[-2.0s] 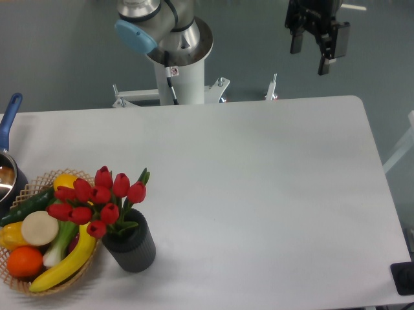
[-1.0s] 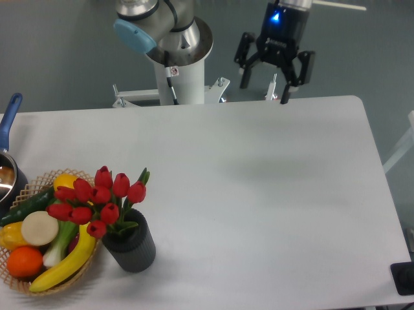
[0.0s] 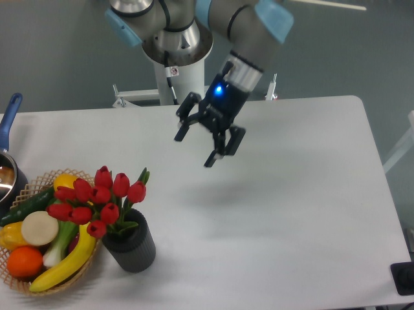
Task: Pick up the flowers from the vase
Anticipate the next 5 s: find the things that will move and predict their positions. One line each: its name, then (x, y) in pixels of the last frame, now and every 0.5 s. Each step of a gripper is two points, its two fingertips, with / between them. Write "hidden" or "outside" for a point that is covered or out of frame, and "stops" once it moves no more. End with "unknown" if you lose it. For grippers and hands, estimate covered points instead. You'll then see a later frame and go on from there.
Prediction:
gripper: (206, 166)/(179, 143) (183, 175)/(157, 148) (175, 192)/(149, 163) (169, 205)/(142, 176) (155, 220)/(130, 189) (138, 227)/(116, 195) (129, 229)/(108, 196) (123, 226)/(102, 192) (125, 227)/(104, 193) (130, 228)/(108, 195) (130, 233)/(108, 199)

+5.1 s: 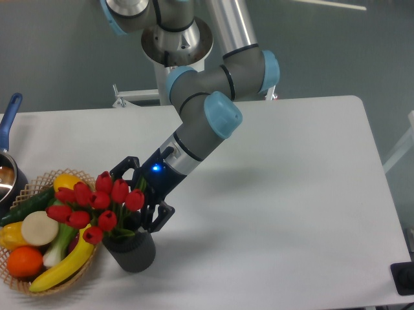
red tulip bouquet: (102, 212) (100, 213) (98, 214) (97, 214) (98, 215) (99, 215) (97, 215) (95, 215) (95, 214) (98, 208) (99, 196)
gripper: (130, 234)/(108, 200) (126, 237)/(105, 203) (120, 235)/(100, 200) (118, 236)/(98, 201) (120, 238)/(99, 203) (120, 239)/(100, 204) (118, 240)/(99, 206) (112, 234)/(99, 213) (108, 229)/(100, 216) (108, 225)/(101, 211) (109, 211)/(99, 197)

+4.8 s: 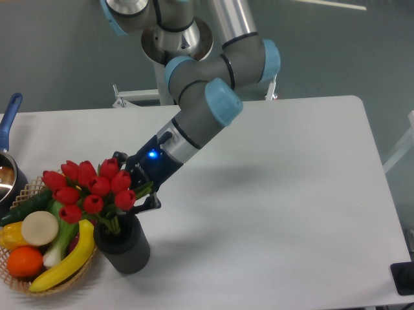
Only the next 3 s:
red tulip bouquet: (99, 200) (99, 190) (101, 176) (105, 168) (109, 159) (124, 147) (180, 139)
gripper: (109, 217)/(100, 203) (110, 208)/(100, 194) (107, 199)/(96, 184) (108, 193)/(96, 178) (111, 188)/(98, 171) (119, 174)/(105, 158) (175, 167)/(158, 152)

